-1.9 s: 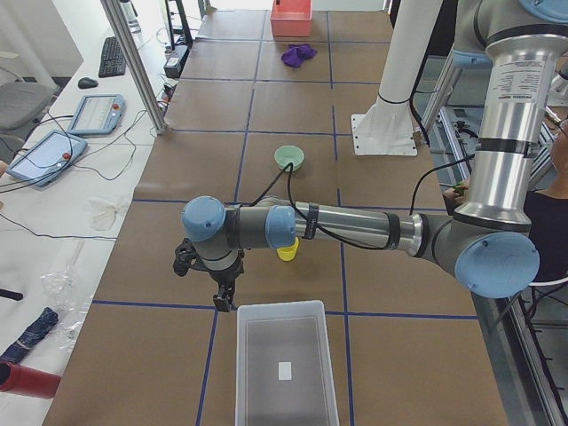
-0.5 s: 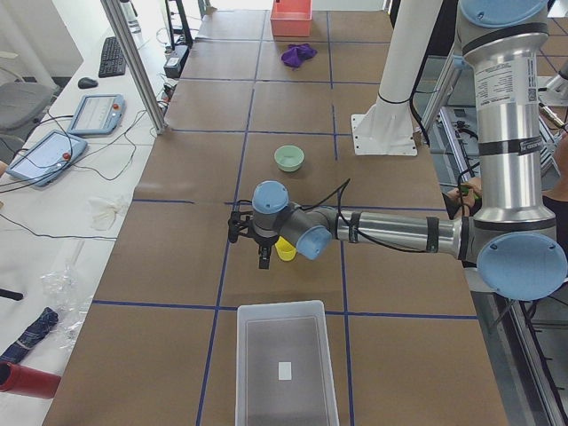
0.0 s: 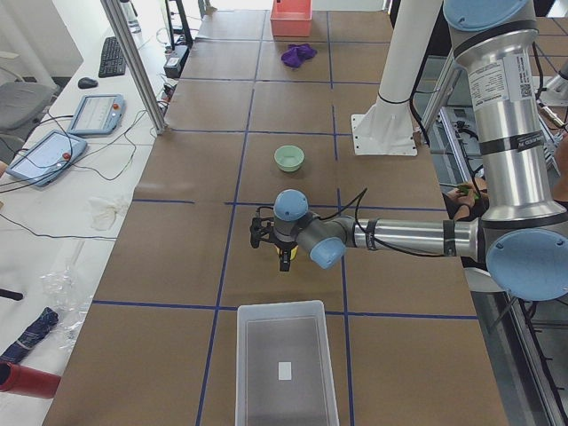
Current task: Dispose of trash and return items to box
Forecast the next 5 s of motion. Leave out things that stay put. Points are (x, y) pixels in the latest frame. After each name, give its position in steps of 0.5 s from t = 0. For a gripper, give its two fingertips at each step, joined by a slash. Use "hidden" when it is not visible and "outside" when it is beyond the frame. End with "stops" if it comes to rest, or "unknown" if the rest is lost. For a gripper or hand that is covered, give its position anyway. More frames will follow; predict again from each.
yellow cup: (287, 248) (287, 248) (287, 248) (287, 248) (281, 236) (276, 223) (260, 212) (236, 209) (229, 220) (227, 239) (229, 261)
robot's left gripper: (283, 267)/(285, 242) (289, 266)/(290, 244) (288, 264)/(288, 248) (286, 251)/(286, 250) (283, 237)/(283, 236) (279, 229)/(279, 228) (258, 219)/(258, 219) (232, 216)/(232, 215) (225, 228)/(225, 227) (221, 246)/(222, 245) (218, 263)/(218, 262)
robot's right gripper: (280, 4)/outside (281, 5)/outside (281, 5)/outside (280, 5)/outside (280, 6)/(279, 1) (281, 12)/(280, 7) (285, 34)/(284, 28) (296, 52)/(293, 44) (306, 53)/(301, 46) (304, 58)/(298, 51) (303, 59)/(300, 54)

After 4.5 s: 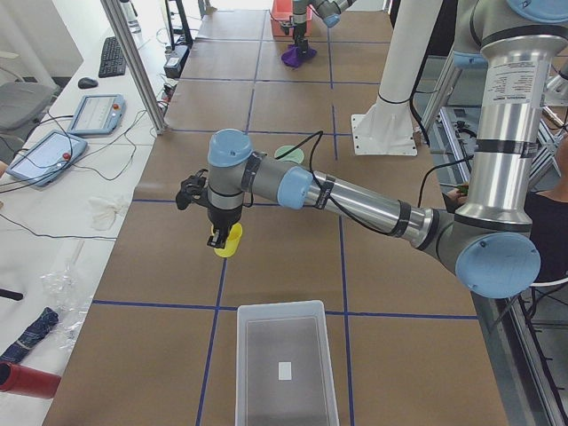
yellow cup: (227, 240) (229, 262) (232, 284) (241, 302) (257, 318) (273, 333) (280, 334) stops
purple cloth: (298, 55) (296, 49) (295, 43) (290, 32) (283, 17) (277, 4) hidden hidden hidden (285, 0) (290, 6)
robot's left gripper: (221, 247)/(222, 246) (218, 264)/(218, 263) (221, 295)/(222, 294) (230, 311)/(230, 310) (241, 338)/(241, 337) (268, 342)/(268, 341) (278, 344)/(278, 341) (259, 337)/(269, 310) (236, 279)/(249, 250) (223, 232)/(232, 205) (233, 190)/(241, 166)
robot's right gripper: (304, 58)/(298, 51) (303, 58)/(300, 55) (300, 47)/(299, 47) (290, 23)/(289, 22) (281, 7)/(281, 7) outside outside outside outside outside outside

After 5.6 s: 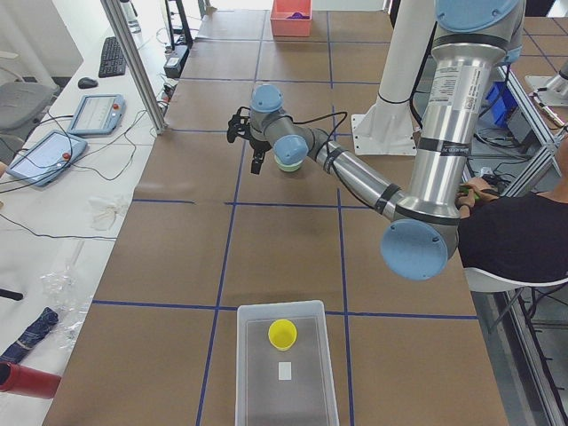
light green bowl: (288, 159) (288, 159) (288, 159) (289, 159) (285, 151) (270, 154) (252, 175) (242, 218) (241, 276) (253, 337) (270, 383)
robot's left gripper: (257, 172)/(263, 151) (279, 170)/(280, 151) (289, 176)/(289, 159) (291, 175)/(291, 169) (291, 166)/(291, 165) (266, 164)/(267, 164) (251, 187)/(251, 187) (232, 231)/(232, 230) (229, 295)/(229, 294) (244, 357)/(245, 356) (263, 400)/(263, 399)
robot's right gripper: (286, 0)/outside (282, 2)/outside (280, 5)/outside (280, 5)/outside (279, 5)/outside (279, 6)/outside (280, 8)/(281, 2) stops

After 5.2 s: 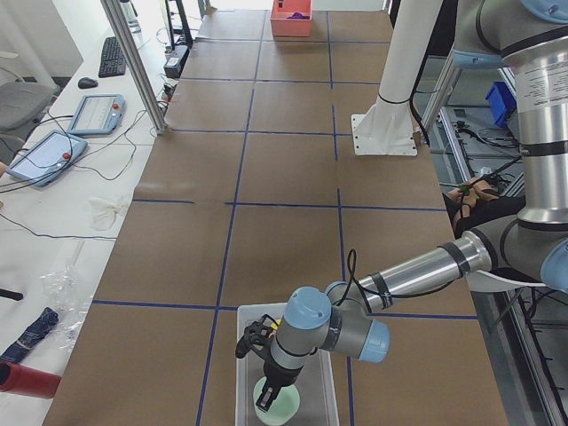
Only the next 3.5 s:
robot's left gripper: (262, 408)/(266, 400) (251, 406)/(269, 376) (230, 356)/(247, 325) (231, 322)/(240, 290) (232, 318)/(240, 285) stops

